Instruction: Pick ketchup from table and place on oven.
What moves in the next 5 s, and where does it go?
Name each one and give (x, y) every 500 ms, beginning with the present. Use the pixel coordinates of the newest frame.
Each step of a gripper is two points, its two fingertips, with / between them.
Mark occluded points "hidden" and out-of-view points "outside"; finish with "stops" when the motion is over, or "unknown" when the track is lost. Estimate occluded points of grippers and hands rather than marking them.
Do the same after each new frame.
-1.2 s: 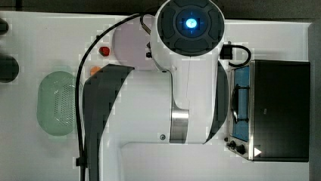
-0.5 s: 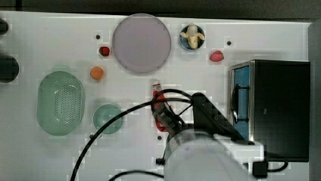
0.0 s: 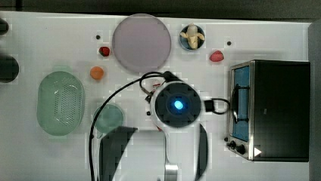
red ketchup bottle: (160, 107) hidden hidden (160, 107) (160, 100) (169, 96) (178, 93) (216, 90) (261, 87) (300, 89) (307, 93)
robot gripper: (160, 102)/(189, 102) (157, 100)/(181, 95) (155, 99)/(174, 90) (156, 104)/(172, 97) (154, 99)/(165, 104) (163, 97)/(174, 103) (171, 95)/(183, 101) (211, 90)/(222, 97) (260, 83)/(270, 93) (299, 83)/(307, 93) (304, 88)/(311, 98)

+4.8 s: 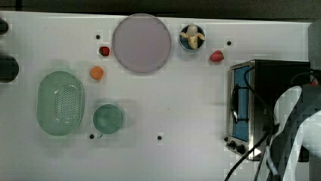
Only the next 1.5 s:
red ketchup bottle: (314, 94) (295, 92) (283, 93) (283, 93)
robot gripper: (311, 89)/(319, 99) (292, 87)/(300, 97) (281, 87)/(290, 99) (297, 83)/(311, 102)

